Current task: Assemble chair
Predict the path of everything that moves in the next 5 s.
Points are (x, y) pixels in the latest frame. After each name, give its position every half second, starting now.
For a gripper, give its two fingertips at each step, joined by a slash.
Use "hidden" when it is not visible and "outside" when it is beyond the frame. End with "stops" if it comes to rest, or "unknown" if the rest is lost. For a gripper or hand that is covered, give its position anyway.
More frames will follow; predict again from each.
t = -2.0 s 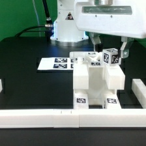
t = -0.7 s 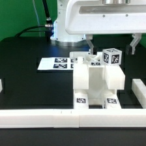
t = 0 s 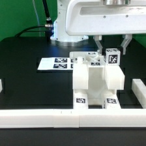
white toy chair: (97, 80) (97, 80) (98, 80) (98, 80) (99, 80) (99, 80) (99, 80) (99, 80) (101, 80) (103, 80) (103, 80)
white cube nut with markers: (112, 57) (112, 57) (112, 57) (113, 57) (115, 57) (115, 57) (115, 57) (115, 57) (117, 57) (119, 56) (119, 56)
gripper: (105, 54)/(118, 54) (106, 54)/(119, 54) (107, 53)/(119, 55) (109, 53)/(119, 55) (111, 53)/(120, 55) (106, 52)/(132, 57) (103, 54)/(132, 55) (105, 55)/(134, 54) (107, 56)/(131, 53) (113, 55)/(124, 54) (113, 55)/(125, 54)

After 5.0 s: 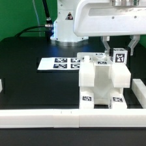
white toy chair: (103, 80) (101, 78) stops
gripper: (113, 55)/(125, 54) (113, 54)/(126, 55) (113, 54)/(127, 55) (106, 54)/(135, 56) (106, 54)/(135, 56) (105, 43)/(134, 43) (103, 43)/(131, 44) (105, 44)/(129, 44) (106, 41)/(130, 41) (101, 48)/(123, 48) (99, 54)/(122, 54)

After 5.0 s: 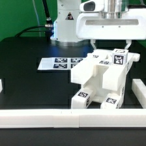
white cube nut with markers: (120, 57) (119, 57) (119, 57) (119, 57) (119, 57) (119, 57) (119, 57) (119, 57) (119, 57) (119, 57) (116, 56)
gripper: (99, 54)/(122, 54) (98, 54)/(120, 55) (96, 56)/(118, 57) (96, 57)/(117, 58) (93, 61)/(114, 62) (93, 62)/(114, 63) (92, 66)/(113, 67) (92, 67)/(112, 69) (97, 68)/(106, 69) (97, 68)/(106, 69) (98, 52)/(108, 53)

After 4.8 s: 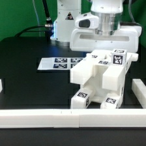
white toy chair: (101, 78) (98, 80) (93, 72) (93, 72) (93, 72) (93, 72) (93, 72) (93, 72) (93, 72) (94, 75) (85, 78)
white cube nut with markers: (119, 57) (111, 53) (97, 50) (97, 50) (97, 50) (97, 50) (97, 50) (97, 50) (97, 50) (98, 49) (70, 53)
white cube nut with markers: hidden (104, 45) (104, 46) (96, 34) (91, 31) (87, 29) (85, 31) (84, 34) (84, 43) (84, 48) (86, 57)
gripper: (97, 64)/(106, 64) (99, 42)/(109, 42) (98, 43)/(108, 43) (89, 32)/(99, 31) (88, 31)/(98, 30) (79, 27)/(91, 26) (76, 31)/(88, 30) (75, 32)/(88, 32) (75, 40)/(88, 40) (75, 46)/(88, 46) (78, 55)/(91, 54)

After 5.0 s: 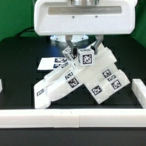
white toy chair: (85, 78) (84, 77) (84, 76) (84, 76) (87, 75) (92, 74) (98, 72) (99, 71) stops
white cube nut with markers: (70, 53) (70, 53) (70, 53) (70, 53) (74, 51) (85, 48) (98, 47) (100, 47) stops
white cube nut with markers: (86, 57) (90, 48) (94, 40) (100, 37) (108, 40) (112, 45) (115, 50) (114, 49) (111, 46) (109, 42) (109, 44)
gripper: (78, 55)/(91, 54) (81, 51)/(94, 51) (88, 34)/(101, 34) (88, 35)/(101, 34) (100, 39)/(112, 38) (104, 43)/(116, 43) (106, 48)/(118, 48) (109, 48)/(121, 48) (105, 39)/(117, 38) (99, 39)/(111, 38) (101, 46)/(113, 45)

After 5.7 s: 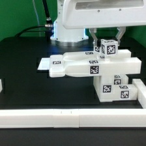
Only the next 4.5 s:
white cube nut with markers: (109, 48) (108, 50) (108, 51) (109, 52) (111, 53) (111, 53) (111, 53) (110, 53) (107, 52) (106, 52)
gripper: (100, 46)/(113, 45) (98, 47)/(111, 46) (99, 49)/(111, 49) (100, 50)/(113, 49) (93, 50)/(120, 49) (94, 50)/(122, 48) (92, 50)/(121, 49) (92, 53)/(119, 52) (99, 53)/(111, 53) (100, 53)/(112, 53)

